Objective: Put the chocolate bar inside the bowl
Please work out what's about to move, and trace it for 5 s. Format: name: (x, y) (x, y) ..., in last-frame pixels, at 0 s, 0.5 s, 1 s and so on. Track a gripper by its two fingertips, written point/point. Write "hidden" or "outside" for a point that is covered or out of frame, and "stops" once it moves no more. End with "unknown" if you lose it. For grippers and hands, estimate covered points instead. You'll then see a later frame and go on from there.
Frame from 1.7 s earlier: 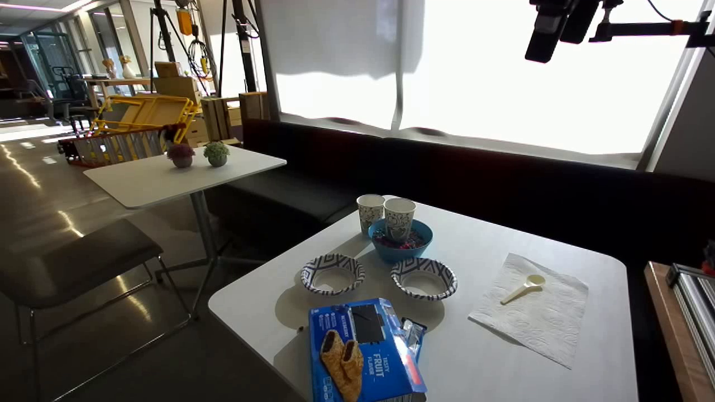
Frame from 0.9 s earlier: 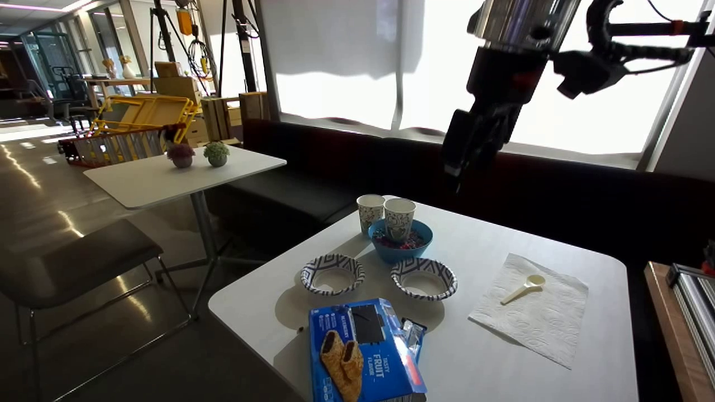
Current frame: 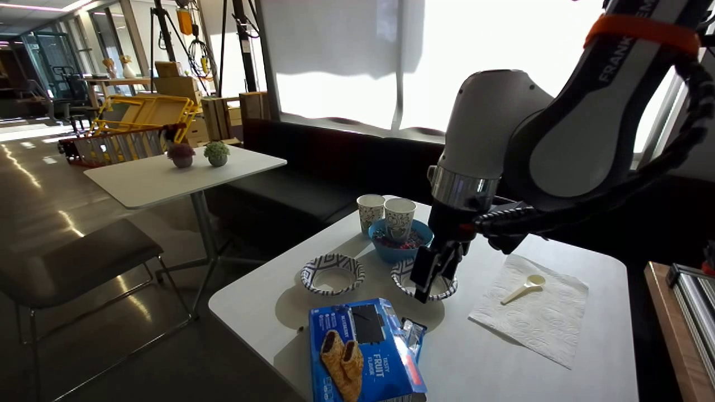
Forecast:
gripper: (445, 278)/(422, 300) (440, 283)/(416, 305) (426, 286)/(404, 306) (437, 299)/(407, 312) (442, 307)/(403, 312) (446, 310)/(404, 313) (444, 307)/(401, 308) (450, 312)/(407, 312) (435, 319)/(404, 317) (428, 325)/(399, 323) (422, 326)/(402, 324)

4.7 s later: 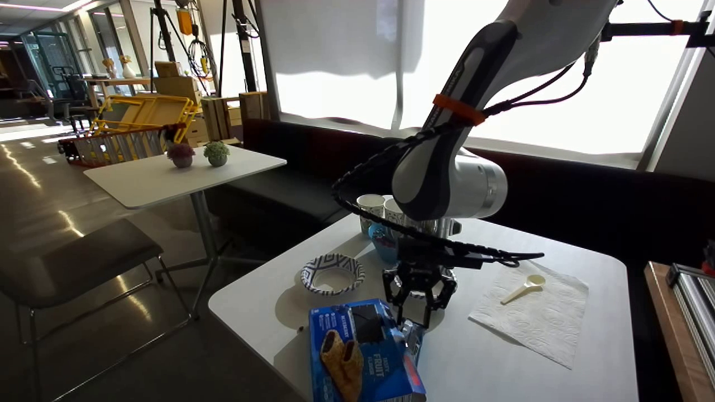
silver wrapped chocolate bar: (411, 342) (411, 343) (410, 338) (409, 334) (409, 314) (404, 289) (397, 280) (364, 251) (339, 239) (331, 253) (330, 266)
gripper: (426, 326)/(400, 324) (420, 326)/(404, 324) (413, 325)/(408, 324) (405, 308)/(405, 308) (402, 287)/(402, 287) (397, 261)/(397, 261) (396, 258)/(396, 258) (360, 222)/(360, 222) (334, 215)/(334, 215) (324, 234)/(323, 234) (328, 250)/(328, 250)

